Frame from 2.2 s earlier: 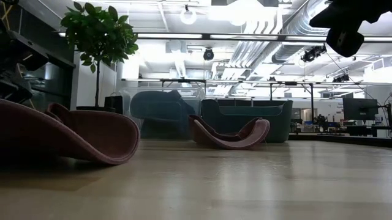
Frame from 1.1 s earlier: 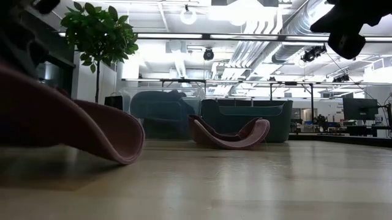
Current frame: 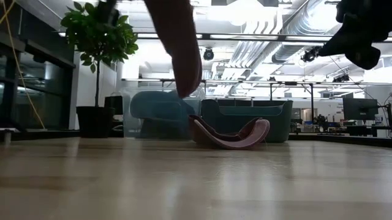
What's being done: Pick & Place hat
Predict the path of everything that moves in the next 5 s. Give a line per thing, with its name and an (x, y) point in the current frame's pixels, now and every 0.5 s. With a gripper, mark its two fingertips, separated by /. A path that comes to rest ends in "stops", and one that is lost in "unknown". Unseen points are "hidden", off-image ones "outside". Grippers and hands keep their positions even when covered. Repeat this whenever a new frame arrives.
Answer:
pink cap: (175, 31) (218, 31) (251, 30) (246, 31) (255, 50) (259, 67) (260, 77) (260, 85) (261, 93) (263, 100) (264, 107)
robot's left gripper: outside (228, 1)/(228, 1) (244, 20)/(244, 20) (243, 15)/(243, 15) (251, 36)/(251, 36) (253, 43)/(253, 43) (257, 67)/(257, 67) (257, 68)/(257, 68) (257, 70)/(257, 70) (255, 79)/(259, 67) (255, 79)/(260, 65)
robot's right gripper: (321, 53)/(321, 53) (326, 60)/(326, 60) (332, 67)/(332, 67) (320, 44)/(320, 44) (309, 56)/(309, 56) (310, 55)/(310, 55) stops

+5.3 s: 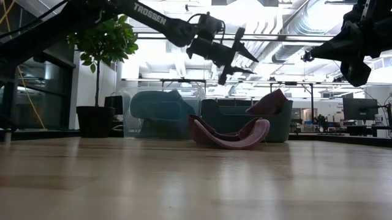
robot's left gripper: (256, 72)/(260, 61) (261, 64)/(262, 61) (267, 46)/(267, 45) (258, 16)/(258, 16) (237, 24)/(237, 24) (202, 58)/(202, 58) (186, 98)/(186, 98) (191, 108)/(204, 105) (194, 112)/(219, 103) (191, 123)/(215, 115) (193, 133)/(219, 125)
robot's right gripper: (312, 54)/(312, 54) (312, 54)/(312, 54) (312, 54)/(312, 54) (311, 45)/(311, 45) (316, 14)/(316, 14) outside (339, 3)/(339, 3) stops

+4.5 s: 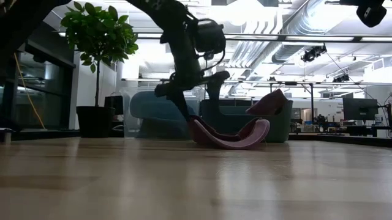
pink cap: (229, 133) (229, 133) (231, 133) (235, 133) (248, 104) (253, 77) (252, 56) (251, 35) (251, 27) stops
robot's left gripper: (191, 124)/(215, 116) (193, 134)/(219, 127) (199, 146)/(216, 142) (214, 143)/(215, 143) (233, 103)/(233, 103) (233, 57)/(233, 57) (230, 43)/(230, 43) (237, 20)/(237, 20) (239, 10)/(239, 10) stops
robot's right gripper: (341, 2)/(341, 2) (341, 2)/(341, 2) (341, 2)/(341, 2) (343, 0)/(343, 0) outside outside outside outside (291, 0)/(288, 0) (291, 0)/outside (272, 13)/(266, 11)

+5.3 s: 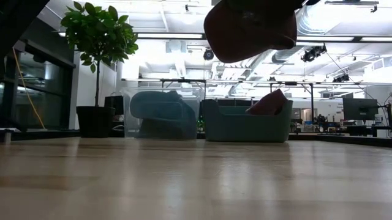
pink cap: (251, 26) (249, 26) (250, 26) (256, 31) (262, 38) (267, 46) (260, 50) (249, 66) (244, 84) (240, 91) (238, 93)
robot's left gripper: (239, 10)/(239, 10) (239, 10)/(239, 10) (239, 10)/(240, 11) (244, 11)/(247, 13) (242, 9)/(253, 18) (211, 41)/(223, 48) (203, 62)/(220, 58) (219, 59)/(239, 50) (219, 62)/(241, 52) (224, 61)/(246, 50) (223, 61)/(245, 50)
robot's right gripper: (265, 19)/(258, 19) (256, 16)/(251, 17) (255, 18)/(255, 18) (258, 21)/(258, 21) (261, 29)/(261, 29) (262, 34)/(262, 34) (253, 35)/(253, 35) (239, 49)/(239, 49) (234, 70)/(234, 70) (227, 77)/(227, 77) (229, 81)/(229, 81)

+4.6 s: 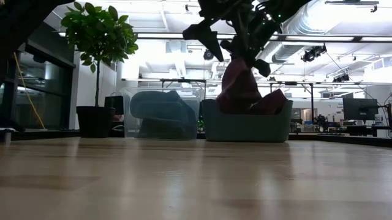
pink cap: (239, 92) (238, 93) (238, 94) (235, 99) (238, 106) (239, 108) (239, 108) (239, 108) (239, 109) (238, 107) (241, 111)
robot's left gripper: (223, 61)/(245, 50) (223, 61)/(245, 50) (223, 61)/(245, 50) (223, 61)/(245, 50) (217, 61)/(238, 52) (208, 58)/(228, 51) (205, 58)/(224, 52) (204, 59)/(223, 53) (209, 58)/(228, 51) stops
robot's right gripper: (227, 78)/(227, 78) (230, 82)/(229, 81) (236, 86)/(234, 84) (240, 88)/(238, 86) (247, 82)/(243, 78) (254, 50)/(256, 54) (252, 73)/(260, 79) (254, 78)/(265, 85) (253, 95)/(265, 103) (238, 86)/(248, 96) (248, 94)/(254, 98)

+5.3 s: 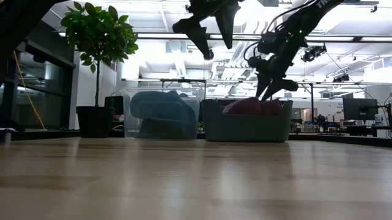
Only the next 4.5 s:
robot's right gripper: (256, 97)/(261, 100) (264, 84)/(266, 86) (255, 100)/(255, 100) (259, 95)/(259, 95) (273, 99)/(273, 99) (271, 103)/(271, 103) (277, 101)/(277, 101) (268, 107)/(268, 107) (269, 116)/(269, 116) (263, 98)/(263, 98)

